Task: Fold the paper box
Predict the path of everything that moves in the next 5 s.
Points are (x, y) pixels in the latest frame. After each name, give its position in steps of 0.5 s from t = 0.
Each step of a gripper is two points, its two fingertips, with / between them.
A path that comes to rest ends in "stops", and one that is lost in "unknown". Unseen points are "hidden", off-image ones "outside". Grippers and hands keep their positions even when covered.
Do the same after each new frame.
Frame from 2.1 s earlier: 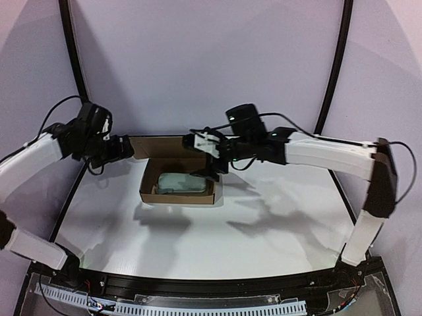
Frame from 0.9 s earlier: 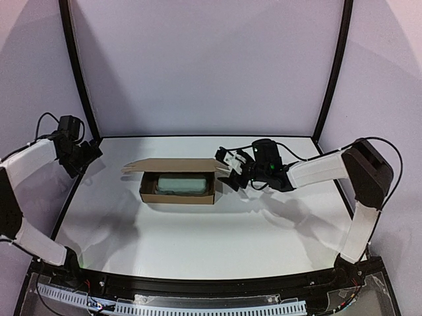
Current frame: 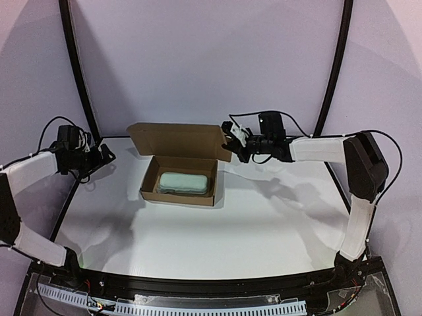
brown cardboard box: (179, 163) (181, 161) (181, 159) (181, 159) (181, 159) (178, 161) (175, 164) (173, 167) (173, 169) (173, 171) (173, 173)
mint green case: (183, 183) (184, 184) (184, 184) (184, 184) (184, 184) (182, 188) (181, 192) (179, 196) (179, 200) stops
left gripper: (115, 157)/(115, 157) (130, 136)/(130, 136) (138, 136)/(138, 136) (139, 136)/(139, 136) (145, 140)/(145, 140) (142, 146)/(142, 146) (139, 151)/(139, 151) (136, 157)/(136, 157) (136, 162)/(136, 162) (137, 167)/(137, 167) (139, 172)/(139, 172)
right gripper: (222, 145)/(222, 145) (223, 143)/(223, 143) (221, 140)/(221, 140) (222, 139)/(222, 139) (222, 138)/(222, 138) (215, 144)/(215, 144) (209, 149)/(209, 149) (203, 155)/(203, 155) (201, 157)/(201, 157) (200, 160)/(200, 160) (199, 164)/(199, 164)

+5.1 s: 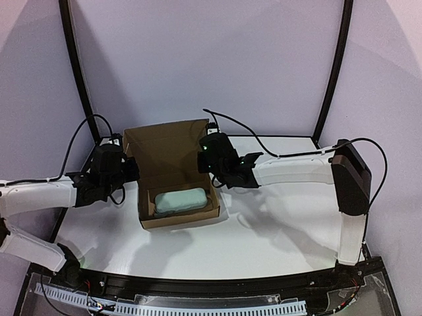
brown cardboard box: (173, 174) (174, 175) (175, 179) (176, 184) (178, 192) (177, 196) (174, 196) stops
left gripper: (139, 173)/(139, 173) (141, 177)/(141, 177) (141, 185)/(141, 185) (142, 195)/(142, 195) (146, 205)/(146, 205) (139, 204)/(139, 204) (128, 181)/(128, 181) (135, 143)/(135, 143) (161, 160)/(161, 160) (160, 176)/(160, 176) (160, 185)/(160, 185)
right gripper: (198, 165)/(198, 165) (200, 167)/(200, 167) (203, 170)/(203, 170) (204, 179)/(204, 179) (208, 188)/(208, 188) (210, 193)/(210, 193) (208, 194)/(208, 194) (208, 196)/(208, 196) (208, 205)/(208, 205) (203, 205)/(203, 205) (206, 200)/(206, 200)

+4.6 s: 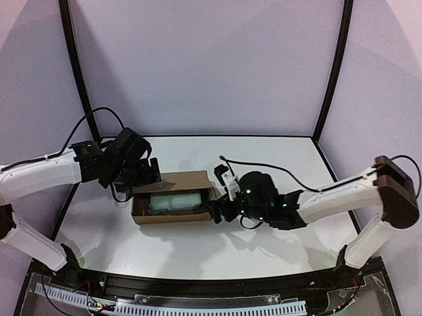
left gripper: (160, 179)/(160, 179) (160, 186)/(160, 186) (160, 193)/(160, 193) (161, 202)/(161, 202) (161, 207)/(161, 207) (157, 196)/(157, 196) (147, 190)/(147, 190) (146, 205)/(146, 205) (148, 201)/(148, 201) (153, 202)/(153, 202) (155, 199)/(155, 199)
right gripper: (202, 205)/(202, 205) (207, 198)/(207, 198) (199, 185)/(199, 185) (201, 198)/(201, 198) (202, 203)/(202, 203) (201, 198)/(201, 198) (199, 194)/(199, 194) (201, 199)/(201, 199) (201, 205)/(201, 205) (196, 208)/(196, 208) (196, 204)/(196, 204)

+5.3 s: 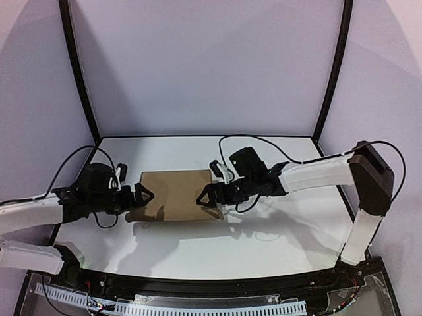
brown cardboard box: (175, 197) (175, 200) (175, 200) (178, 197) (180, 190) (180, 182) (183, 172) (184, 168) stops
left gripper: (154, 196)/(154, 196) (147, 193)/(145, 195) (151, 206)/(147, 208) (149, 192)/(137, 202) (152, 177)/(135, 191) (156, 162)/(137, 179) (160, 147)/(142, 165) (160, 140)/(143, 157) (162, 136)/(144, 153) (165, 139)/(146, 155) (165, 140)/(146, 155)
right gripper: (196, 202)/(196, 202) (200, 195)/(209, 197) (201, 206)/(212, 208) (201, 196)/(220, 202) (203, 182)/(222, 194) (205, 165)/(222, 185) (208, 146)/(223, 167) (212, 136)/(227, 155) (217, 128)/(231, 142) (220, 136)/(223, 138) (221, 150)/(223, 152)

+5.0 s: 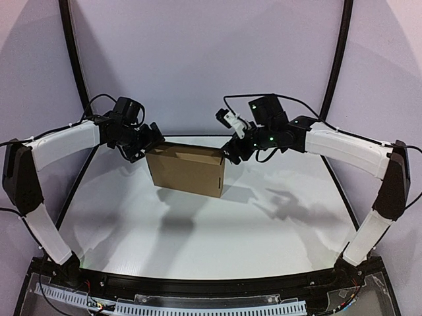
brown cardboard box: (186, 169) (186, 168) (186, 168) (186, 167) (185, 166) (185, 164) (184, 163) stops
left gripper: (165, 140)/(146, 155) (165, 138)/(147, 154) (166, 139)/(147, 154) (162, 140)/(147, 151) (156, 140)/(147, 148) (150, 141)/(147, 144) (148, 140)/(146, 142) (146, 139)/(144, 141) (144, 138)/(143, 140) (146, 138)/(144, 139) (147, 137)/(145, 139)

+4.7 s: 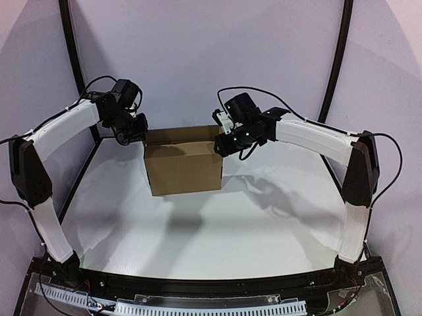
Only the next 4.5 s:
left gripper: (146, 138)/(144, 139) (148, 137)/(146, 139) (148, 137)/(146, 139) (148, 137)/(146, 139) (147, 139)/(145, 140) (146, 140)/(145, 142) (146, 142)/(144, 143) (146, 145)/(145, 146) (147, 149)/(146, 151) (148, 155)/(147, 156)
right gripper: (214, 149)/(216, 150) (215, 143)/(216, 144) (220, 123)/(221, 124) (220, 136)/(222, 137) (220, 137)/(222, 139) (220, 139)/(222, 140) (220, 141)/(222, 142) (220, 148)/(222, 150) (216, 145)/(217, 147) (209, 137)/(210, 138)

